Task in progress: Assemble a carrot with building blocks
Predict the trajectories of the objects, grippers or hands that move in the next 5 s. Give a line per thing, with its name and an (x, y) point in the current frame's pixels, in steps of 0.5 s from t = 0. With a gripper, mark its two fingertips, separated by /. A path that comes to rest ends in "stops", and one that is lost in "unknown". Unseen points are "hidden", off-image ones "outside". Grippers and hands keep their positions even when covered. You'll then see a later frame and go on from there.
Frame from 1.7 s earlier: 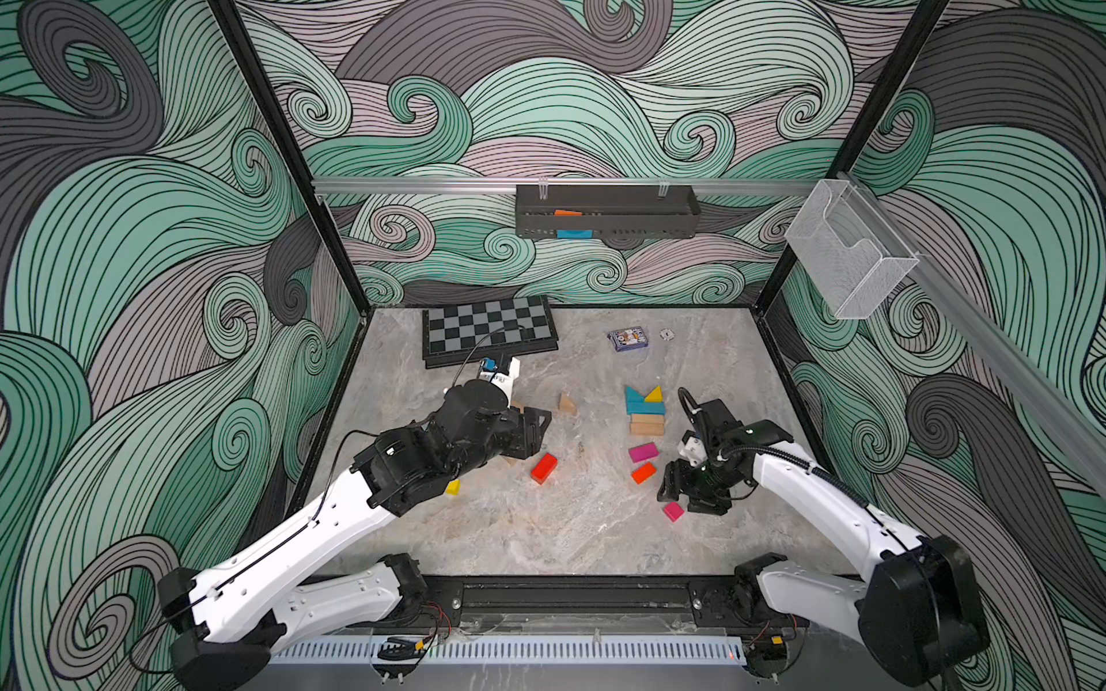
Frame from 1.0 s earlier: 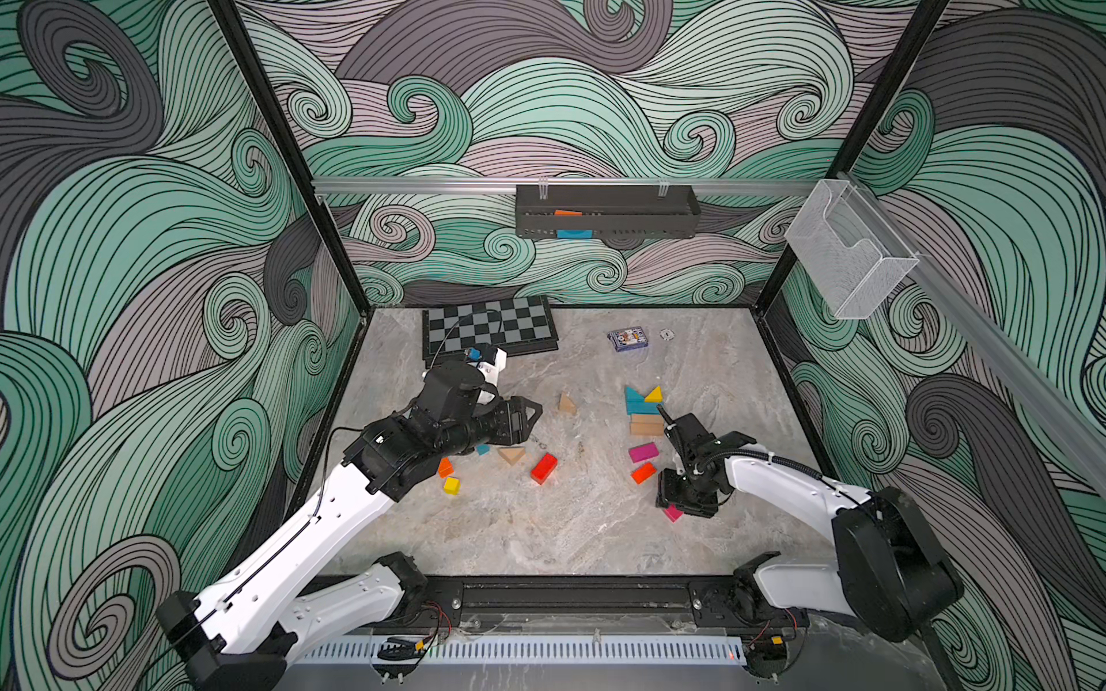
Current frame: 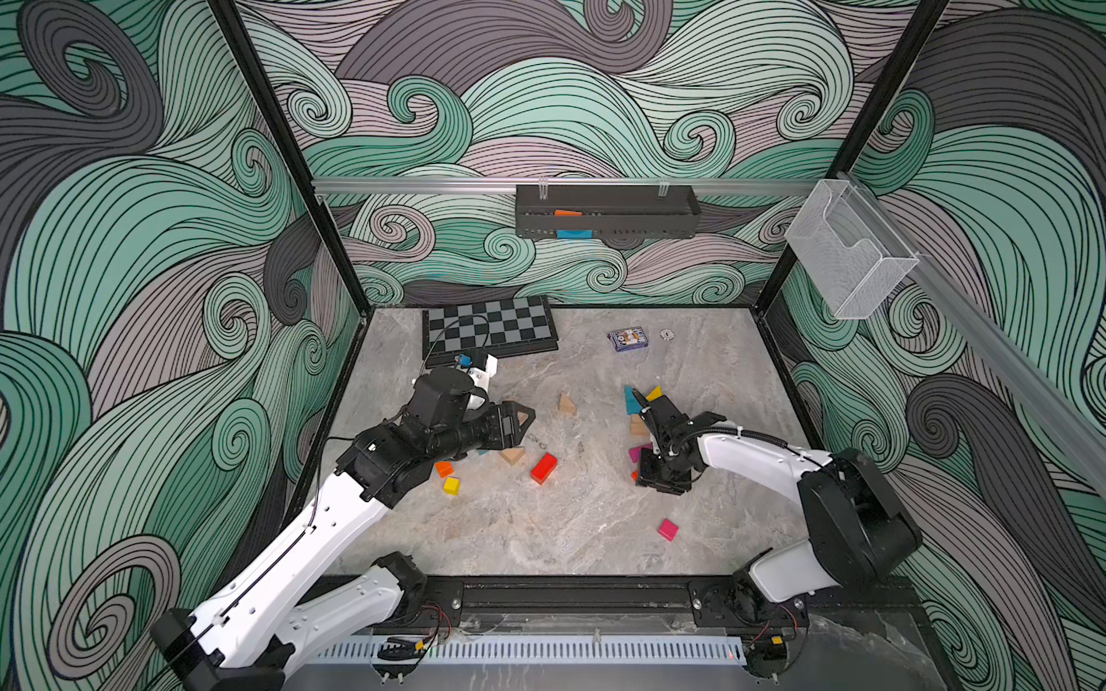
small pink cube: (667, 529) (667, 529) (667, 529) (667, 529) (667, 529) (662, 524) (646, 493) (639, 477) (639, 469) stops
robot's right gripper: (636, 484)/(657, 489) (626, 476)/(644, 480) (625, 465)/(649, 469) (652, 508)/(683, 520) (652, 521)/(678, 535) (658, 528)/(669, 534) (637, 487)/(650, 489) (634, 477)/(646, 477) (633, 467)/(645, 468) (631, 466)/(649, 467) (628, 462)/(658, 465)

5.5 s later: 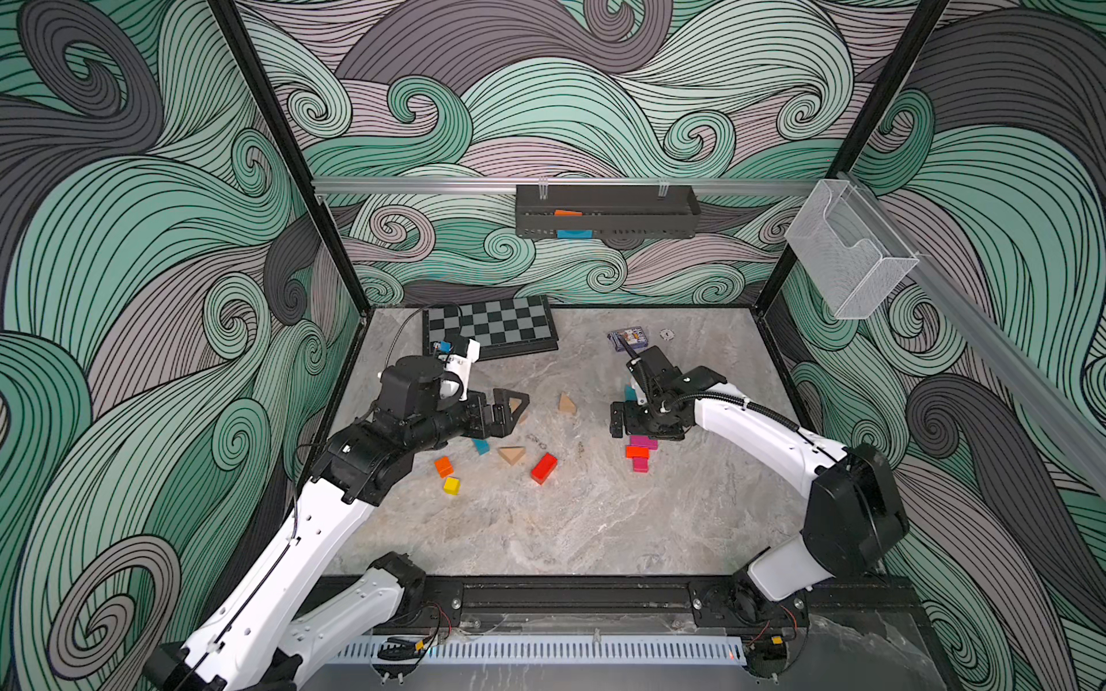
robot's right gripper: (612, 430)/(654, 432) (597, 432)/(637, 432) (585, 444)/(624, 441) (585, 431)/(624, 428) (589, 431)/(629, 428) (591, 430)/(631, 427) (592, 432)/(631, 428) (588, 431)/(628, 426) (591, 433)/(630, 428) (582, 436)/(621, 430) (585, 444)/(625, 437)

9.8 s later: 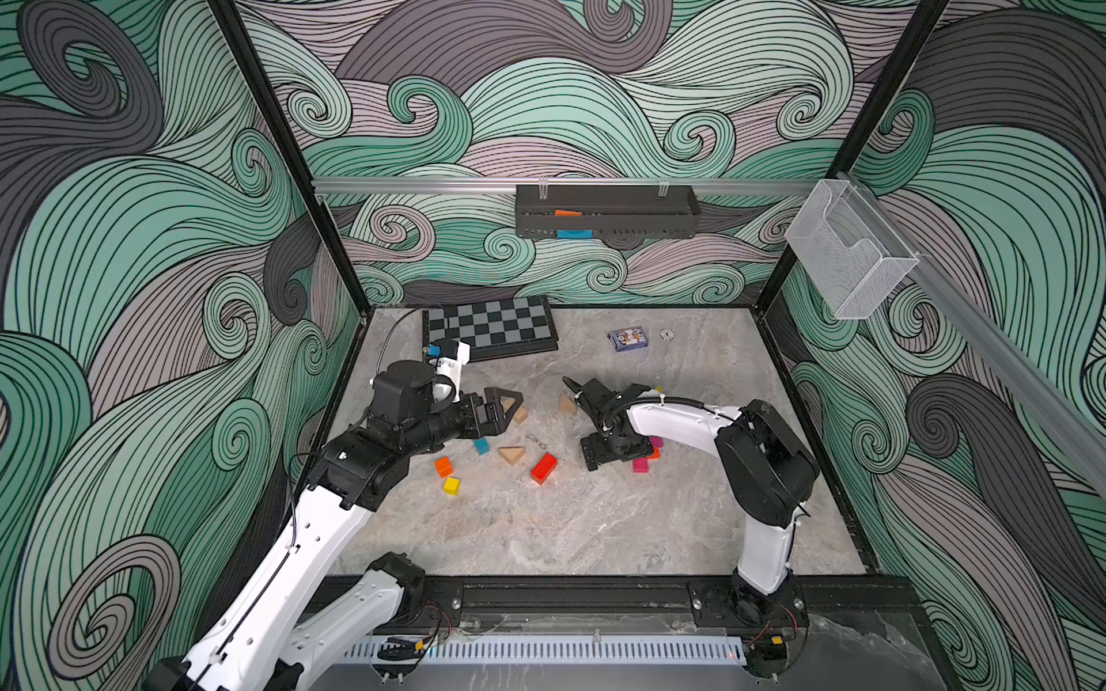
robot's right gripper: (595, 464)/(635, 453) (596, 464)/(636, 453) (607, 464)/(640, 456) (629, 470)/(655, 469) (629, 471)/(648, 471) (626, 472)/(653, 473) (633, 470)/(646, 471) (641, 474)/(655, 474) (646, 472)/(660, 472) stops

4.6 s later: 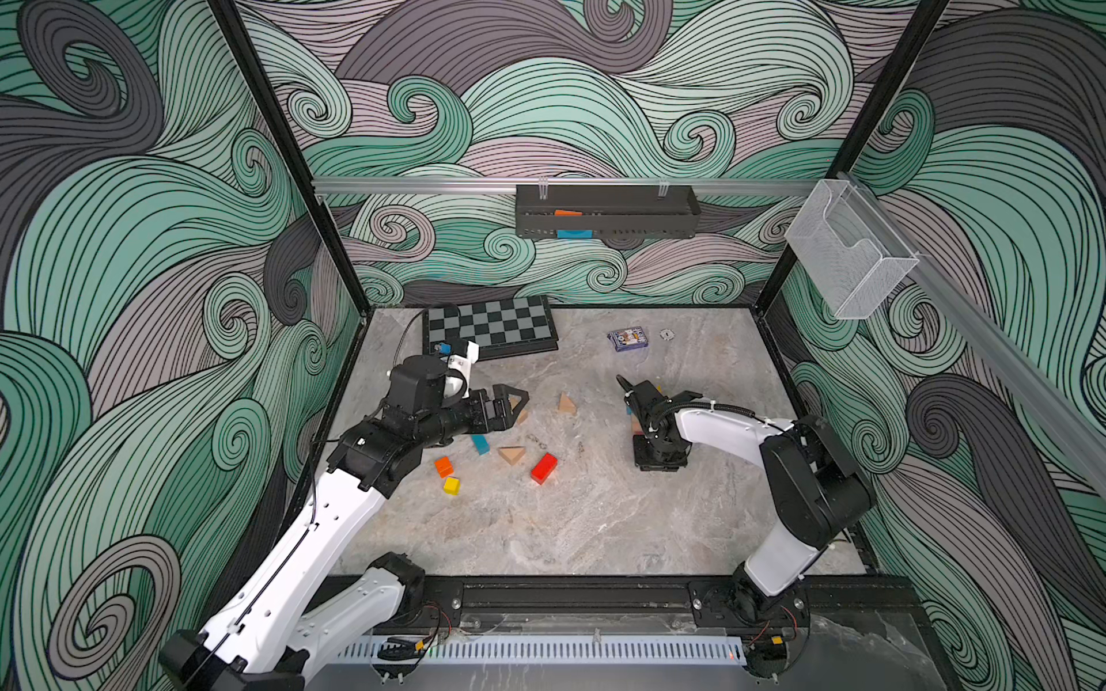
robot's left gripper: (490, 400)/(526, 396) (490, 400)/(527, 396) (491, 393)/(529, 390) (488, 391)/(527, 386) (481, 390)/(521, 383) (478, 390)/(518, 383) (479, 392)/(519, 386) (472, 397)/(506, 388) (477, 400)/(496, 393) (482, 415)/(504, 406) (491, 421)/(511, 410)
robot's right gripper: (645, 468)/(659, 468) (640, 466)/(665, 467) (631, 456)/(673, 455) (630, 431)/(673, 430) (630, 427)/(673, 426) (638, 418)/(679, 421) (641, 411)/(682, 417) (642, 407)/(682, 412) (639, 406)/(678, 410) (613, 417)/(650, 414) (602, 399)/(641, 395)

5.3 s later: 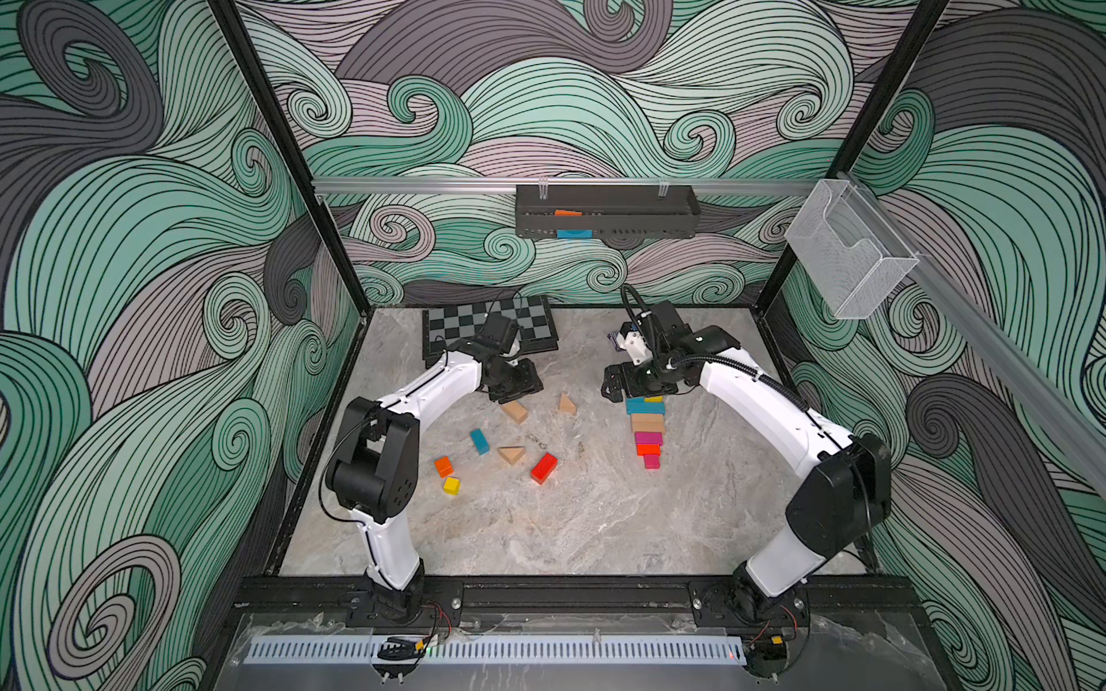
wooden triangle block: (512, 454) (512, 454) (512, 454) (512, 454) (515, 456) (517, 454) (536, 406) (550, 412) stops
robot's left gripper: (521, 394)/(541, 387) (495, 428)/(522, 418) (495, 455)/(520, 436) (497, 463)/(520, 446) (504, 465)/(521, 454) (510, 460)/(521, 453) (531, 410)/(542, 403) (549, 414)/(559, 409) (550, 417)/(563, 410) (546, 414)/(566, 403) (500, 391)/(522, 378)
robot's right gripper: (603, 393)/(641, 388) (590, 405)/(626, 399) (593, 416)/(630, 410) (595, 422)/(631, 415) (596, 425)/(632, 417) (596, 424)/(632, 417) (598, 421)/(635, 413) (605, 411)/(642, 405) (605, 412)/(642, 406) (605, 412)/(641, 406) (576, 399)/(600, 394)

